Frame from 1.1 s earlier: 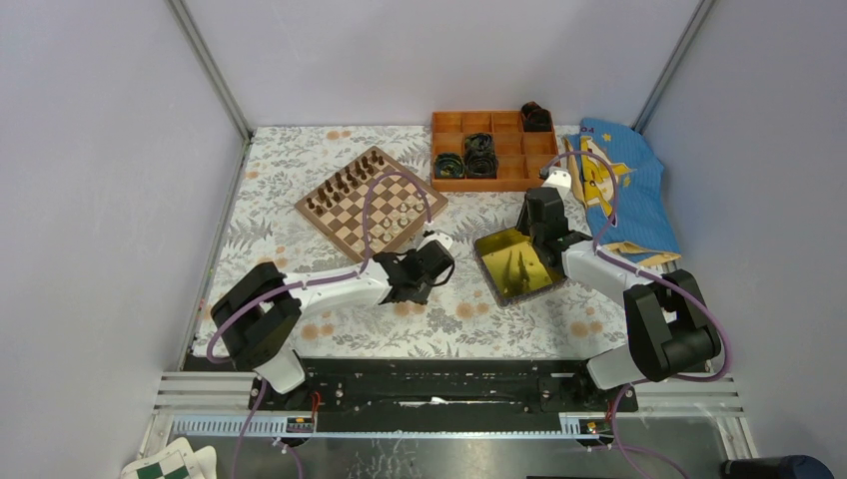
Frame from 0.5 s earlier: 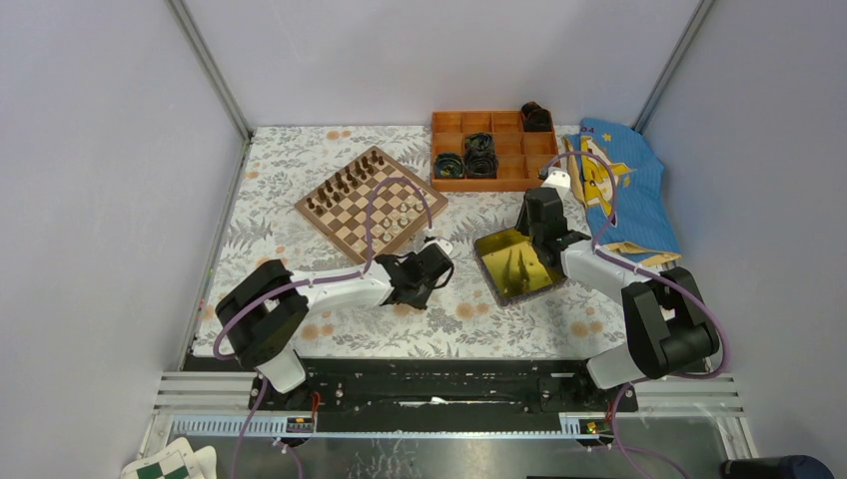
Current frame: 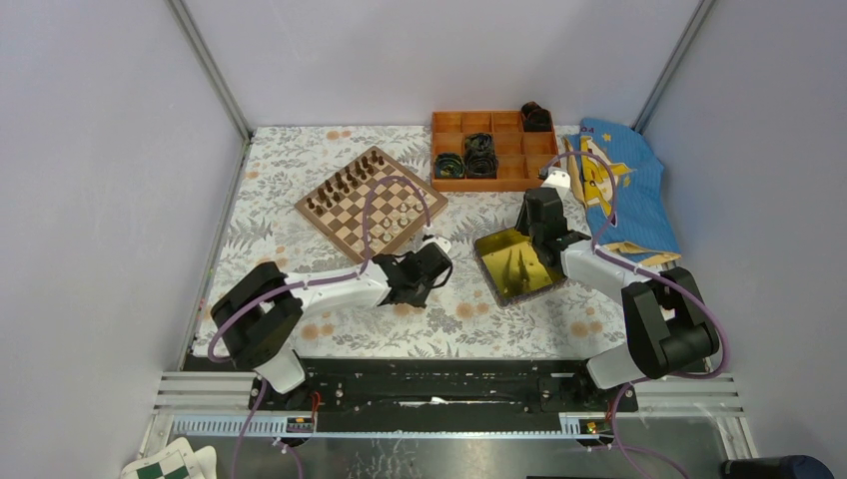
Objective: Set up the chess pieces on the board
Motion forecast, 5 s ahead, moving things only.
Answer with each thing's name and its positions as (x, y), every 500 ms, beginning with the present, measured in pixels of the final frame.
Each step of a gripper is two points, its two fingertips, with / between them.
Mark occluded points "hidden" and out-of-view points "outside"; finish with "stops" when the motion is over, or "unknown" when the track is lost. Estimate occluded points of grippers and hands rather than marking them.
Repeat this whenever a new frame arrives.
robot's left gripper: (414, 292)/(417, 293) (389, 261)/(391, 261) (365, 247)/(368, 247) (363, 247)/(366, 247) (365, 248)/(367, 248) (365, 248)/(367, 248) (364, 249)/(369, 248) (361, 245)/(370, 243) (341, 212)/(378, 203) (316, 205)/(354, 197) (311, 200)/(349, 192)
robot's right gripper: (523, 214)/(532, 216) (519, 214)/(529, 216) (512, 214)/(531, 217) (511, 214)/(531, 217) (511, 214)/(530, 217) (510, 213)/(530, 216) (510, 213)/(530, 216) (510, 213)/(529, 216) (497, 215)/(528, 217) (502, 210)/(537, 213) (504, 201)/(540, 204)

